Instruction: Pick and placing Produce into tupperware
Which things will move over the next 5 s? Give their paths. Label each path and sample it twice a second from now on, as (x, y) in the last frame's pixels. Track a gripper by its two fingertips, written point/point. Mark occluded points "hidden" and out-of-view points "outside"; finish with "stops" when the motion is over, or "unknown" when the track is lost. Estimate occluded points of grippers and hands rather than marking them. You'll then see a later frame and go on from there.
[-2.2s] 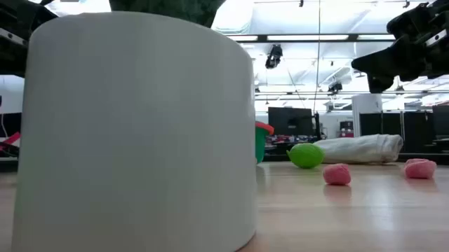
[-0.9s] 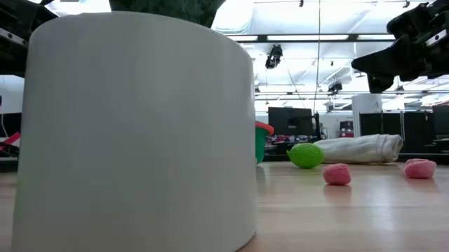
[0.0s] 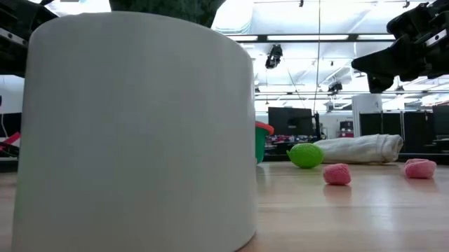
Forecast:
robot's left gripper: (97, 58)/(97, 58) (97, 58)/(97, 58) (97, 58)/(97, 58) (97, 56)/(97, 56) (99, 37)/(99, 37) (100, 27)/(98, 25) stops
robot's right gripper: (353, 65)/(353, 65) (353, 65)/(352, 65) (353, 65)/(353, 65) (351, 55)/(351, 55) (349, 44)/(346, 47) (326, 14)/(322, 32) (298, 51)/(305, 61) (294, 96)/(307, 97) (298, 117)/(314, 115) (292, 129)/(310, 132) (296, 159)/(313, 158)

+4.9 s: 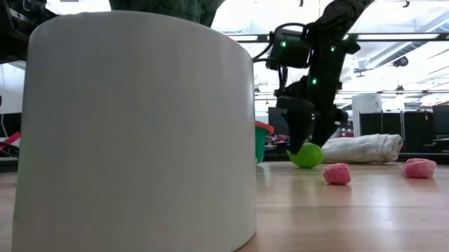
green toy lime: (306, 155) (306, 155) (304, 155) (304, 155) (297, 134) (288, 75) (280, 32) hidden hidden hidden hidden
robot's right gripper: (296, 154)/(313, 153) (296, 162)/(313, 161) (298, 162)/(311, 162) (299, 162)/(310, 161) (292, 137)/(302, 140) (280, 78)/(287, 82) (271, 32)/(276, 38) outside outside outside outside

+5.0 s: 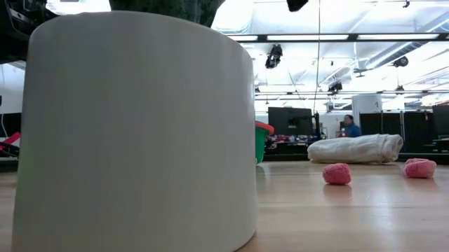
green toy lime: hidden (279, 15) (290, 25) (295, 27) (314, 29) (311, 50) (292, 74) (264, 83) hidden hidden hidden
robot's left gripper: (100, 26)/(98, 24) (100, 26)/(98, 24) (100, 26)/(98, 24) (100, 26)/(98, 24) (100, 26)/(98, 24) (100, 26)/(98, 24) (100, 26)/(98, 24) (101, 27)/(98, 26) (102, 31)/(100, 29) (104, 36)/(102, 35) (105, 39)/(103, 37)
robot's right gripper: outside (269, 20)/(276, 26) (279, 30)/(290, 33) (283, 33)/(293, 35) (303, 27)/(310, 31) (301, 55)/(308, 58) (282, 77)/(290, 80) (245, 86)/(252, 89) (224, 112)/(232, 113) (226, 122)/(234, 122) (234, 128)/(241, 127)

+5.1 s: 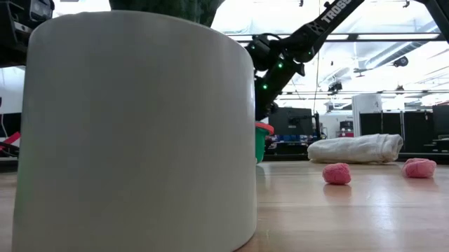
robot's right gripper: (235, 129)/(242, 128) (234, 133)/(242, 131) (234, 133)/(242, 131) (233, 133)/(243, 131) (232, 121)/(241, 121) (243, 79)/(249, 84) (282, 51)/(286, 62) (317, 66)/(320, 78) (344, 76)/(341, 90) (349, 44)/(334, 67) (358, 85)/(335, 102)

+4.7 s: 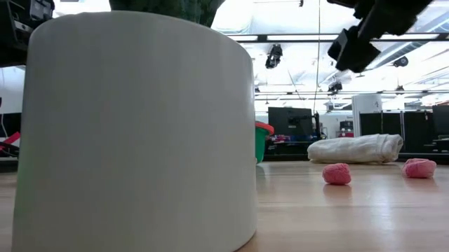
small pink lump: (337, 174) (337, 174) (337, 174) (336, 174) (337, 174) (334, 146) (323, 78) (314, 24) hidden hidden hidden
robot's left gripper: (106, 38)/(103, 37) (106, 38)/(103, 37) (106, 39)/(104, 37) (106, 39)/(104, 37) (106, 39)/(104, 37) (106, 39)/(104, 37) (106, 38)/(103, 37) (106, 38)/(104, 37) (106, 39)/(104, 37) (105, 26)/(103, 24) (103, 17)/(101, 16)
robot's right gripper: (362, 44)/(340, 69) (355, 125)/(332, 135) (346, 164)/(324, 167) (346, 174)/(325, 175) (346, 177)/(332, 177) (343, 175)/(336, 175) (338, 103)/(332, 107) (311, 16)/(308, 20) outside outside outside

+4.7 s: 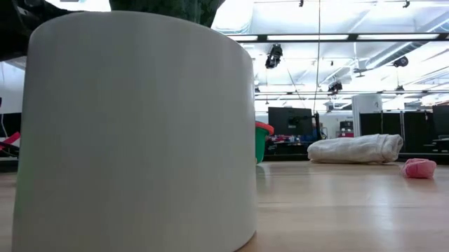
robot's right gripper: outside outside outside outside outside outside outside outside (258, 31)/(257, 33) (251, 68)/(252, 68) (249, 97)/(250, 97)

